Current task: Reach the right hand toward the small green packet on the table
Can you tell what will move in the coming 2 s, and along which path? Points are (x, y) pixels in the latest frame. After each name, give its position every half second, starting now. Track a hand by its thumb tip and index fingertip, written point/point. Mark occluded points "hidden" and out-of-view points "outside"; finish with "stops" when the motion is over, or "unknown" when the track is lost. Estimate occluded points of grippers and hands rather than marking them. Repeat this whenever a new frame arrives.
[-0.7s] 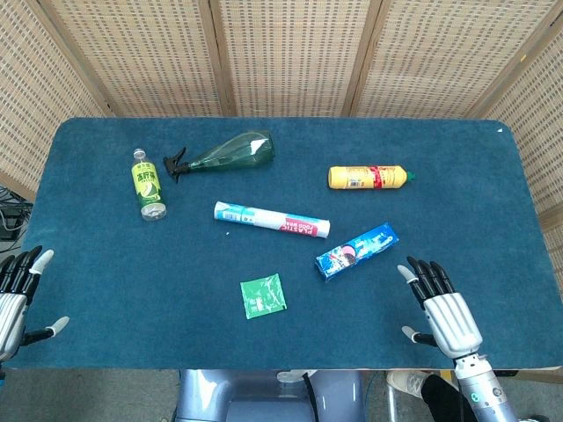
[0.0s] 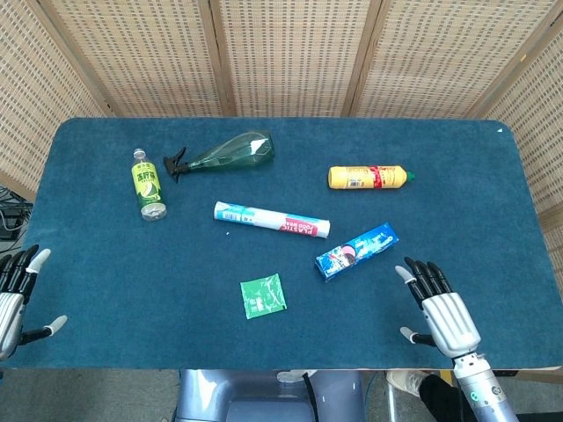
right robot hand: (401, 329)/(396, 267) (380, 306)/(370, 244) (330, 314)/(306, 266) (299, 325)/(272, 290) (289, 334)/(261, 304)

